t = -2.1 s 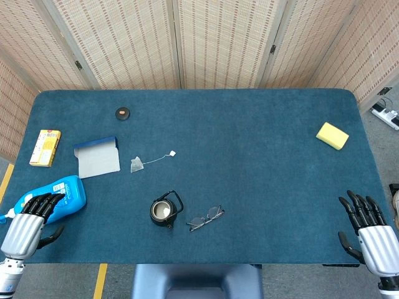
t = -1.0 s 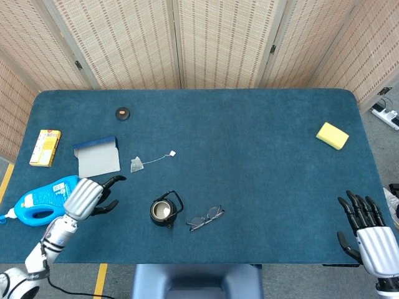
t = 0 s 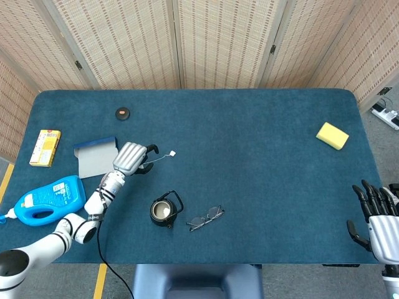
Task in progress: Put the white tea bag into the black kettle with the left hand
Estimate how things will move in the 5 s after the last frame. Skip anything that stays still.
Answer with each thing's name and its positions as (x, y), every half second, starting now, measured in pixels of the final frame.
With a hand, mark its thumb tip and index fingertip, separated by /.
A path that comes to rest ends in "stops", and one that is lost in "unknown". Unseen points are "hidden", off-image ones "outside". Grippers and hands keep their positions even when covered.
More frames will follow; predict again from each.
left robot hand: (153, 164)/(158, 153) (166, 162)/(172, 152) (176, 165)/(182, 155) (172, 164)/(176, 155) (171, 162)/(174, 154) (170, 161)/(173, 153) (170, 162)/(174, 153) (170, 163)/(173, 155) (168, 162)/(170, 157) (166, 161)/(168, 158) (163, 161)/(164, 157)
right robot hand: (348, 221)/(353, 186) (351, 220)/(358, 184) (355, 219)/(362, 184) (356, 218)/(363, 183) (356, 217)/(363, 182) (357, 217)/(364, 181) (359, 216)/(367, 181) (359, 216)/(367, 181) (357, 217)/(365, 182) (357, 218)/(364, 182) (356, 218)/(362, 183)

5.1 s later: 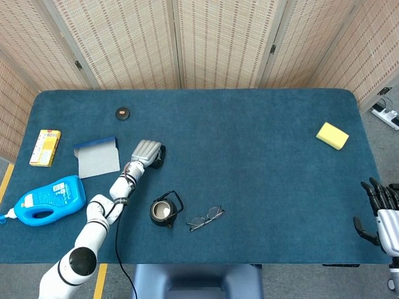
white tea bag: hidden (137, 164) hidden (169, 149) (138, 163) (163, 180) (158, 208) (179, 194) (172, 196) (145, 202) (145, 205)
left robot hand: (162, 161)/(163, 157) (159, 149)/(160, 146) (162, 139)/(164, 135) (158, 134)/(159, 129) (146, 140)/(147, 134) (151, 164)/(153, 160) (164, 190)/(167, 185) (164, 190)/(166, 186) (157, 188)/(158, 183) (153, 191)/(155, 186) (156, 192)/(158, 187)
right robot hand: (355, 217)/(362, 183) (350, 219)/(354, 185) (341, 226)/(341, 191) (331, 232)/(328, 198) (317, 241)/(311, 210) (316, 256)/(311, 228) (317, 266)/(313, 241) (321, 266)/(317, 241) (323, 265)/(321, 240) (323, 265)/(322, 240) (326, 266)/(325, 242)

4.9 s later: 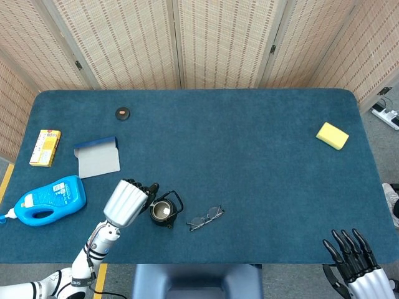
white tea bag: (145, 204) (148, 207) (158, 207) (163, 207) (161, 211) stops
left robot hand: (155, 192)/(157, 187) (160, 194)/(163, 190) (165, 195)/(168, 190) (161, 196)/(164, 192) (150, 208)/(152, 203) (133, 220)/(135, 213) (118, 226)/(127, 209) (129, 233)/(143, 208) (147, 232)/(163, 209) (148, 230)/(163, 211) (146, 228)/(158, 208)
right robot hand: (325, 265)/(324, 240) (330, 269)/(331, 247) (335, 272)/(338, 251) (334, 272)/(337, 251) (335, 273)/(338, 252) (335, 273)/(340, 253) (333, 272)/(337, 251) (334, 272)/(337, 251) (337, 275)/(342, 255) stops

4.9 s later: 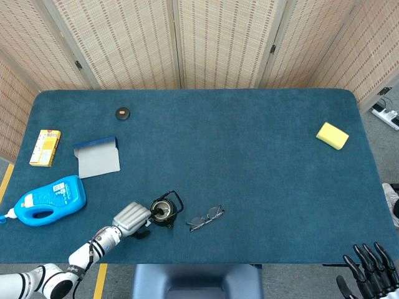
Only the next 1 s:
left robot hand: (150, 232)/(162, 213) (127, 214)/(141, 186) (52, 211)/(44, 176)
right robot hand: (339, 276)/(344, 255) (340, 274)/(345, 254) (327, 261)/(325, 233)

